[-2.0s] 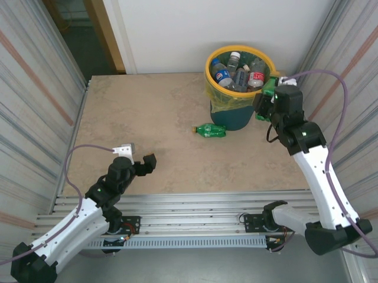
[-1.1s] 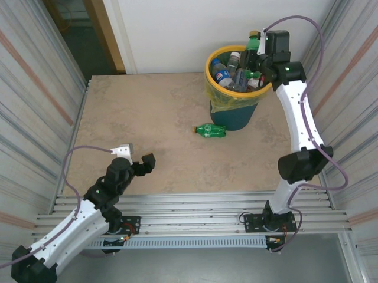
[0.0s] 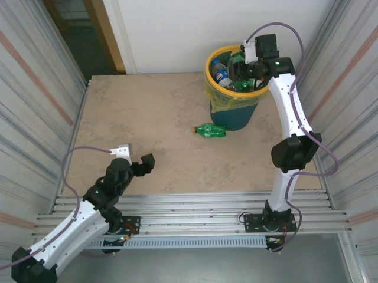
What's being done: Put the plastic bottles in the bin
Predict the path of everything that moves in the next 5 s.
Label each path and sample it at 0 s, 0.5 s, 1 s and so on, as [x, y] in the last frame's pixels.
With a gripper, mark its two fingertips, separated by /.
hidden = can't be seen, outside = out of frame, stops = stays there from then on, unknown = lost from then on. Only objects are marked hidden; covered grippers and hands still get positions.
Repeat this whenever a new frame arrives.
green plastic bottle: [241, 74] [242, 77] [242, 77] [242, 77] [246, 77] [250, 78] stops
robot's left gripper: [131, 156]/[150, 155] [131, 156]/[150, 154] [131, 157]/[150, 155] [131, 157]/[150, 155] [131, 157]/[150, 155] [131, 157]/[150, 155] [131, 156]/[150, 154] [130, 157]/[149, 155] [128, 159]/[147, 157] [125, 161]/[145, 158] [125, 162]/[145, 158]
robot's right gripper: [232, 73]/[246, 71] [229, 73]/[247, 70] [227, 72]/[245, 69] [236, 73]/[247, 71] [242, 75]/[252, 73] [249, 72]/[261, 72] [239, 64]/[258, 64] [200, 101]/[220, 88] [188, 133]/[203, 117] [192, 137]/[204, 121] [197, 140]/[207, 124]

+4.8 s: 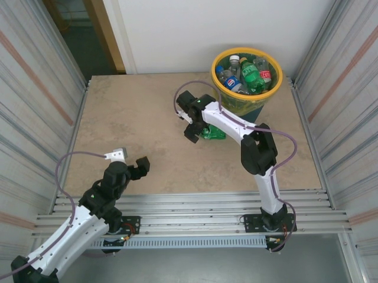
green plastic bottle: [210, 132] [210, 132] [208, 134] [204, 143] [198, 139] [193, 120] [223, 81] [238, 65] [241, 67] [242, 71] [242, 72]
robot's right gripper: [195, 137]/[207, 120] [201, 140]/[211, 124] [202, 143]/[212, 127] [198, 150]/[207, 137] [195, 153]/[202, 143] [185, 123]/[195, 113] [212, 81]/[226, 74] [233, 64]/[247, 60] [235, 71]/[248, 66] [232, 73]/[252, 66] [239, 66]/[250, 63]

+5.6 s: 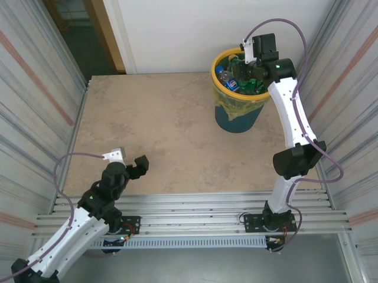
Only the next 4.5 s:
robot's left gripper: [124, 161]/[144, 157] [122, 161]/[142, 157] [106, 152]/[129, 148] [91, 148]/[116, 141] [88, 151]/[110, 142] [101, 143]/[123, 139] [114, 138]/[134, 138] [118, 130]/[137, 132] stops
robot's right gripper: [238, 71]/[249, 68] [247, 64]/[266, 62] [265, 101]/[291, 103] [269, 129]/[292, 136] [262, 137]/[284, 143] [258, 134]/[280, 137] [254, 130]/[275, 131] [256, 133]/[275, 134] [252, 126]/[270, 127] [252, 128]/[270, 130]

